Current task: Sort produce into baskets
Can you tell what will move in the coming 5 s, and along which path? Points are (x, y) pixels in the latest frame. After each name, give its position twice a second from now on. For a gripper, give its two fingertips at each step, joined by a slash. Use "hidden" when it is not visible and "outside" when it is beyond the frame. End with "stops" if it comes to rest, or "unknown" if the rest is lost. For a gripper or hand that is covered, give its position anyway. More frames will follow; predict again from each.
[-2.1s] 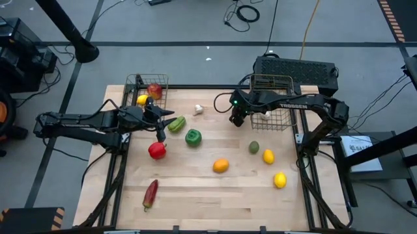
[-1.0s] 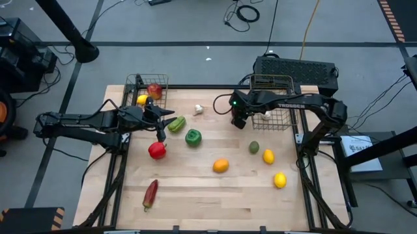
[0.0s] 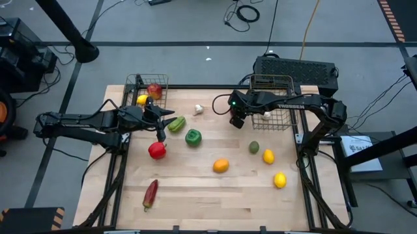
robot's right gripper: (238, 111)/(239, 108) (237, 110)/(238, 109) (237, 109)/(237, 109) (237, 109)/(237, 109) (236, 110)/(239, 107) (234, 111)/(236, 108) (235, 110)/(237, 108) (233, 106)/(236, 104) (233, 109)/(236, 107) (234, 108)/(234, 107) (229, 108)/(229, 108)

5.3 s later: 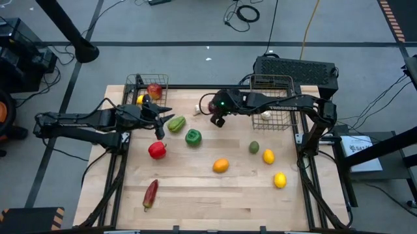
dark red onion: (215, 107) (188, 97) (204, 118) (206, 117) (209, 116) (209, 112) stops
white garlic bulb: (199, 109) (199, 109) hidden hidden (200, 92) stops
light green chayote: (177, 124) (177, 124) (181, 131) stops
robot's left gripper: (172, 109)/(175, 115) (163, 107)/(166, 112) stops
robot's right gripper: (216, 106)/(216, 106) (193, 95)/(193, 95) (186, 102)/(186, 102) (220, 108)/(220, 108) (222, 123)/(223, 118) (220, 116)/(221, 112) (218, 109)/(220, 105) (218, 109)/(219, 105) (216, 111)/(217, 107) stops

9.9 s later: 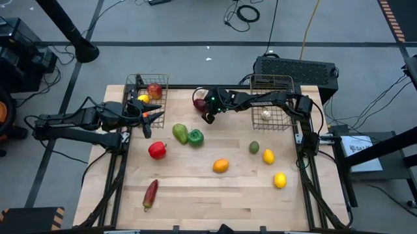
dark red onion: (201, 105) (198, 104) (193, 105) (170, 99) (155, 104) (154, 112) (154, 116) stops
robot's left gripper: (162, 106)/(164, 112) (162, 106)/(164, 112) (157, 102)/(160, 108) (152, 99)/(154, 105) (151, 99)/(153, 104) (150, 100)/(153, 105) (150, 101)/(153, 106) (150, 103)/(153, 108) (154, 104)/(157, 110) (179, 110)/(181, 116) (186, 130)/(187, 136)
robot's right gripper: (207, 108)/(207, 107) (207, 107)/(207, 107) (198, 106)/(198, 106) (179, 99)/(179, 99) (160, 106)/(160, 106) (162, 112)/(163, 110) (174, 111)/(176, 106) (209, 119)/(211, 114) (229, 123)/(231, 118) (223, 134)/(224, 129) (223, 147)/(224, 142)

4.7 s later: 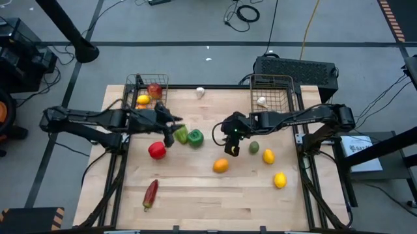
orange fruit: (221, 165) (221, 165) (221, 165) (221, 165) (221, 165) (221, 165) (218, 160) (206, 133) (193, 107) (179, 94) (163, 102)
robot's left gripper: (183, 119)/(185, 125) (188, 136)/(189, 142) (189, 134)/(190, 140) (188, 132)/(189, 138) (185, 132)/(185, 138) (182, 134)/(183, 140) (171, 144)/(172, 150) (173, 143)/(174, 149) (167, 150)/(167, 156) (162, 152)/(163, 159) (162, 151)/(163, 157)
robot's right gripper: (223, 141)/(224, 135) (224, 151)/(225, 145) (230, 153)/(231, 148) (225, 156)/(226, 150) (223, 174)/(222, 158) (222, 172)/(221, 157) (221, 172)/(221, 157) (221, 170)/(220, 159) (202, 136)/(201, 125) (175, 86)/(180, 76) (155, 101)/(158, 90)

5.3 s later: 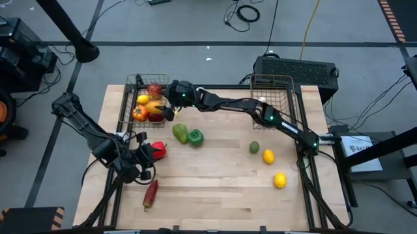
robot's left gripper: (162, 151)/(163, 157) (162, 151)/(163, 157) (161, 151)/(162, 157) (156, 148)/(158, 154) (154, 147)/(156, 152) (153, 152)/(155, 158) (150, 154)/(152, 160) (146, 151)/(149, 156) (146, 147)/(148, 152) stops
robot's right gripper: (155, 106)/(159, 93) (185, 108)/(187, 92) (198, 168)/(195, 150) (179, 168)/(179, 151) (172, 162)/(172, 147) (176, 155)/(177, 141) (170, 153)/(171, 139) (169, 157)/(168, 142) (171, 152)/(170, 138) (188, 152)/(184, 138) (189, 135)/(189, 125)

